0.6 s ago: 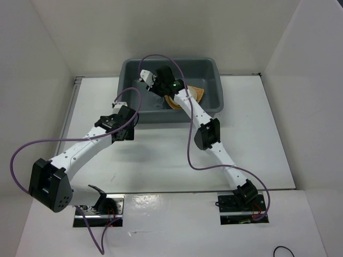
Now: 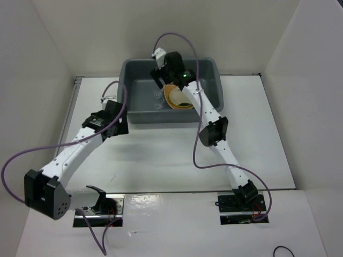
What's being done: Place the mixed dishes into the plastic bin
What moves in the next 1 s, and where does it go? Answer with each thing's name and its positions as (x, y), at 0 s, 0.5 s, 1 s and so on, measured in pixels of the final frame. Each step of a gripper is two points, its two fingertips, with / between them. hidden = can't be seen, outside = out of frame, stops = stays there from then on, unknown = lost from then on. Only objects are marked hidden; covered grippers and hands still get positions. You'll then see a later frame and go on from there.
robot's left gripper: (101, 131)/(121, 129) (97, 115)/(117, 111) (101, 123)/(121, 121)
robot's right gripper: (157, 81)/(170, 70) (195, 66)/(213, 61) (243, 124)/(264, 122)

